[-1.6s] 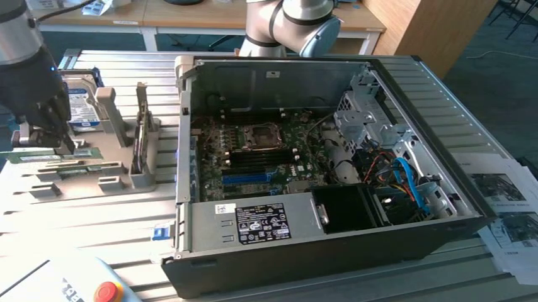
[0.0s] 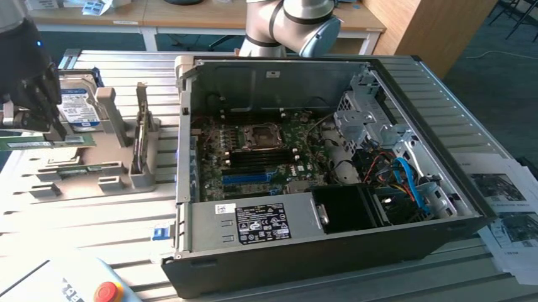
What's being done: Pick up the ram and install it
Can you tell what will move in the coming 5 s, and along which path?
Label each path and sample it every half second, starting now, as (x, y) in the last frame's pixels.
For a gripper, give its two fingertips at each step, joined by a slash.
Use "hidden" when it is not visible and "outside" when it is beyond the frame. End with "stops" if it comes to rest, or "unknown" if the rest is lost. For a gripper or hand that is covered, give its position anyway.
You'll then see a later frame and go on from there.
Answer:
green RAM stick: (40, 143) (37, 138) (34, 134) (30, 129) (26, 125) (22, 120) (19, 115) (17, 112) (15, 109) (15, 107) (20, 107)
gripper: (58, 137)/(57, 138) (55, 133)/(55, 134) (53, 129)/(52, 130) (49, 125)/(49, 126) (46, 120)/(46, 120) (43, 116)/(43, 116) (40, 111)/(40, 112) (37, 106)/(37, 107) (35, 102)/(34, 103) (35, 102)/(34, 103) (41, 102)/(40, 103)

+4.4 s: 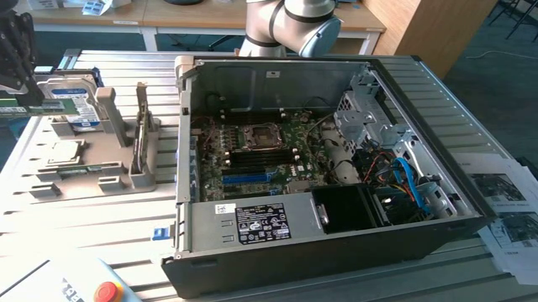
green RAM stick: (13, 107) (19, 107) (29, 107) (41, 107) (56, 107) (70, 107) (85, 107) (100, 107) (115, 107) (129, 107) (143, 107)
gripper: (35, 102)/(34, 103) (39, 102)/(39, 103) (49, 102)/(48, 103) (61, 102)/(60, 103) (75, 102)/(74, 103) (88, 102)/(88, 103) (102, 102)/(102, 103) (117, 102)/(117, 103) (131, 102)/(131, 103) (146, 102)/(146, 103) (160, 102)/(160, 103)

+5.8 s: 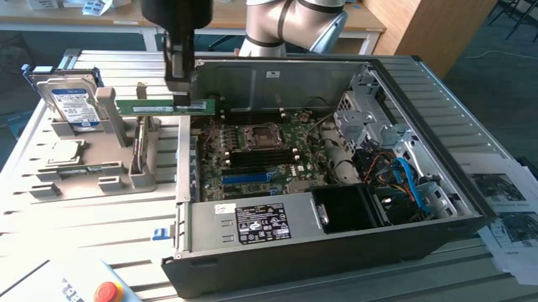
green RAM stick: (166, 107) (179, 107) (193, 107) (206, 107) (220, 107) (233, 107) (243, 107) (251, 107) (257, 107) stops
gripper: (181, 102)/(181, 103) (195, 102)/(195, 103) (208, 102)/(208, 103) (222, 102)/(222, 103) (235, 102)/(235, 103) (247, 102)/(247, 103) (259, 102)/(259, 103) (269, 102)/(269, 103) (273, 102)/(273, 103) stops

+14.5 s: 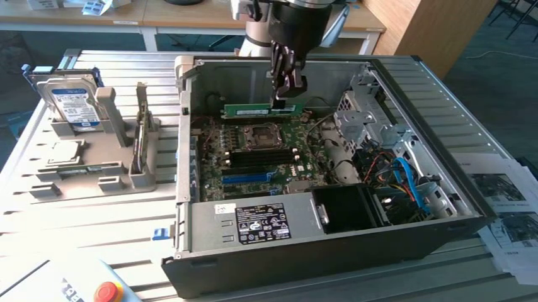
gripper: (276, 105)/(277, 106) (279, 105)/(279, 106) (281, 105)/(281, 106) (281, 106)/(281, 107) (281, 107)/(281, 107) (284, 106)/(284, 107) (284, 106)/(284, 107) (284, 106)/(284, 107) (284, 107)/(284, 108) (283, 111)/(283, 112) (282, 115)/(282, 115)

